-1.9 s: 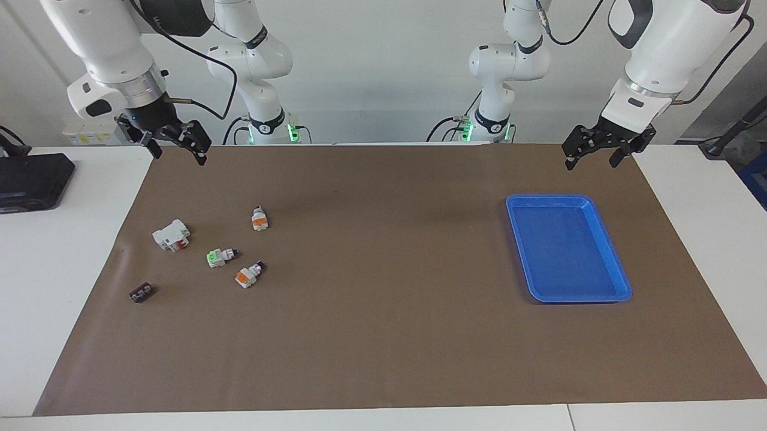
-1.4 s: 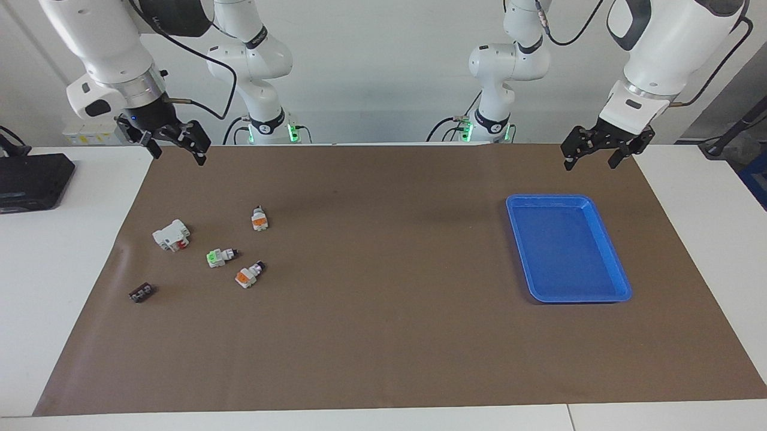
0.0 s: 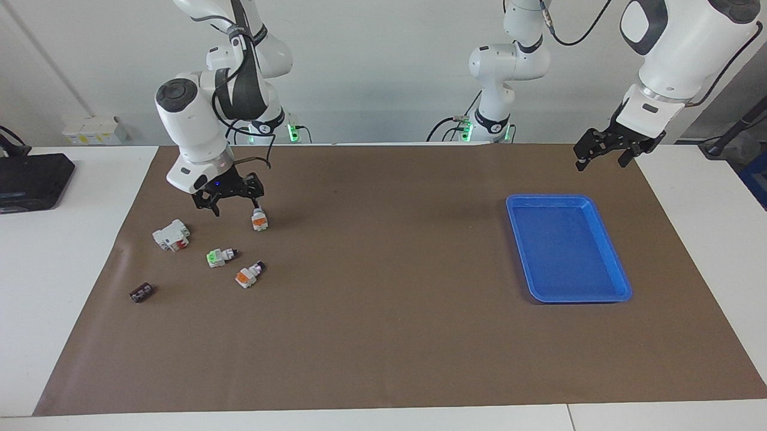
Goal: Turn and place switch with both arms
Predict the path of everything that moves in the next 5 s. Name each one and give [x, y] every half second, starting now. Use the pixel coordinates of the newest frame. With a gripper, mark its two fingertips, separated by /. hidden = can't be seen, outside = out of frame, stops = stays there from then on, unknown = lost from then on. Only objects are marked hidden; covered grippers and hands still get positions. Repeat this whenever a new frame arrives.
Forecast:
white and orange switch with black knob: [259, 219] [259, 219] [259, 219] [258, 221] [278, 206] [298, 191] [350, 170] [401, 147] [416, 145] stops
robot's left gripper: [581, 168]/[621, 164] [581, 168]/[621, 164] [581, 167]/[621, 164] [582, 166]/[622, 163] [582, 166]/[621, 162] [582, 166]/[621, 162] [581, 166]/[621, 162] [564, 161]/[605, 159] [515, 155]/[550, 166] [478, 144]/[506, 167] [436, 129]/[462, 158]
robot's right gripper: [219, 214]/[255, 206] [235, 227]/[268, 217] [244, 234]/[274, 222] [249, 234]/[269, 226] [257, 226]/[270, 222] [290, 200]/[302, 203] [345, 173]/[352, 182] [399, 146]/[402, 159] [413, 148]/[415, 162] stops

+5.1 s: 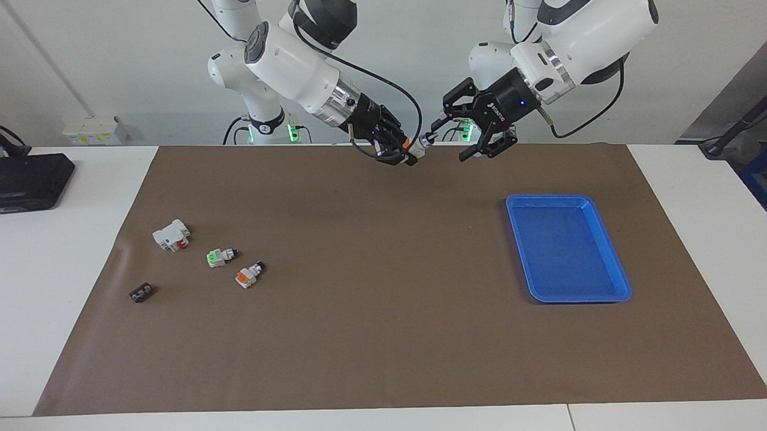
robot's left gripper: [434, 129]/[460, 157] [433, 135]/[449, 153] [426, 134]/[440, 150] [427, 134]/[436, 145] [429, 136]/[435, 143] [430, 137]/[433, 141] stops

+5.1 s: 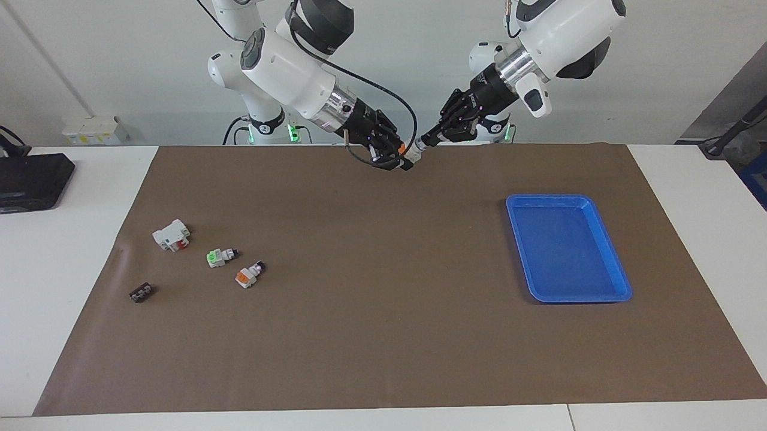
white and orange switch with black knob: [412, 151] [412, 151] [425, 165] [452, 178] [525, 204] [590, 228] stops
robot's left gripper: [429, 142]/[429, 139] [430, 143]/[429, 140] [439, 156]/[439, 153] [516, 178]/[516, 175] [591, 192]/[592, 190] [601, 227]/[603, 225] [602, 226]/[607, 221] [601, 231]/[620, 221] [558, 214]/[587, 208] [575, 161]/[609, 160] [572, 138]/[617, 138]
robot's right gripper: [409, 153]/[411, 167] [409, 154]/[411, 167] [409, 138]/[413, 168] [400, 134]/[406, 163] [385, 132]/[394, 159] [317, 149]/[336, 168] [222, 178]/[258, 185] [163, 177]/[201, 182] [156, 161]/[198, 165] [158, 160]/[201, 163] [164, 156]/[207, 160]

